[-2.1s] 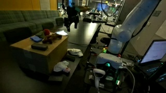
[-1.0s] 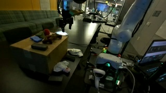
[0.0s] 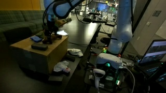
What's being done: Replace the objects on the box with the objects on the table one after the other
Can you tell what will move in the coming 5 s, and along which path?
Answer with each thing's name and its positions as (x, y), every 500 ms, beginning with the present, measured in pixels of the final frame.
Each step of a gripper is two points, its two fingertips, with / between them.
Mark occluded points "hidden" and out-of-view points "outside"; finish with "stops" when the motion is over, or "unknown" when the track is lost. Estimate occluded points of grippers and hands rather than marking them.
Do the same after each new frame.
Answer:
brown plush animal: (52, 38) (52, 38) (52, 38) (52, 39) (52, 39) (56, 36) (59, 34) (66, 33) (74, 35) (76, 39) (76, 43)
gripper: (55, 35)/(50, 39) (54, 35)/(48, 39) (54, 36)/(49, 39) (54, 36)/(49, 40) (54, 38)/(51, 40) (53, 38)/(52, 39) (57, 35)/(56, 36) (66, 33)/(64, 34) (74, 36)/(72, 36) (76, 39)/(75, 39) (76, 43)/(75, 44)

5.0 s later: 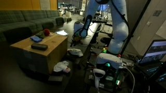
brown plush animal: (76, 43) (76, 44) (75, 46) stops
gripper: (76, 43)/(75, 44) (76, 44)/(74, 44) (75, 43)/(73, 43) (76, 42)/(71, 43) (76, 44)/(71, 45) (77, 47)/(73, 48) (76, 48)/(72, 50) (77, 50)/(73, 52) (77, 51)/(74, 53) (76, 52)/(75, 53) (77, 51)/(76, 52)

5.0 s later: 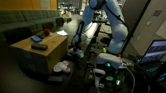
white cloth: (77, 52) (77, 49) (74, 46) (69, 38) (64, 28) (60, 26) (58, 31) (57, 35) (56, 37) (55, 38) (54, 38)
gripper: (77, 51)/(76, 52) (77, 47)/(76, 47) (74, 40)/(73, 40) (69, 30)/(67, 31) (64, 18)/(62, 18) (61, 16)/(59, 16) (58, 24)/(56, 24) (57, 31)/(55, 31) (56, 36)/(54, 37) (55, 38)/(52, 39) (56, 35)/(49, 37)

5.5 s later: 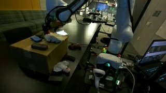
red and green plush toy: (44, 34) (44, 34) (44, 34) (44, 34) (44, 34) (43, 34) (43, 34) (43, 33) (42, 33) (42, 32) (42, 29)
gripper: (55, 31)/(47, 33) (52, 29)/(45, 31) (51, 28)/(43, 30) (49, 26)/(41, 28) (50, 30)/(43, 32) (49, 32)/(41, 33) (49, 31)/(42, 32) (48, 32)/(43, 33) (45, 32)/(44, 32) (45, 32)/(44, 32) (44, 28)/(43, 28)

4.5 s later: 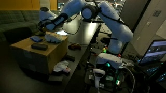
red and green plush toy: (42, 33) (42, 29) (41, 25) (46, 21) (56, 21) (67, 30) (71, 39) (72, 45) (71, 48) (70, 50) (70, 52)
gripper: (45, 32)/(44, 32) (44, 28)/(43, 29) (45, 24)/(44, 24) (50, 18)/(49, 19) (61, 18)/(60, 19) (72, 28)/(71, 29) (76, 38)/(75, 38) (76, 42)/(75, 42) (73, 46)/(72, 46) (73, 48)/(72, 49) (75, 50)/(75, 51)

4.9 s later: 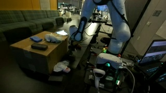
gripper: (75, 49)/(74, 50) (76, 52)/(75, 52) (75, 50)/(73, 51) (74, 47)/(70, 48) (76, 49)/(70, 51) (77, 53)/(72, 55) (75, 56)/(71, 59) (73, 55)/(69, 58) (73, 56)/(70, 59) (74, 58)/(71, 61) (74, 58)/(71, 61)

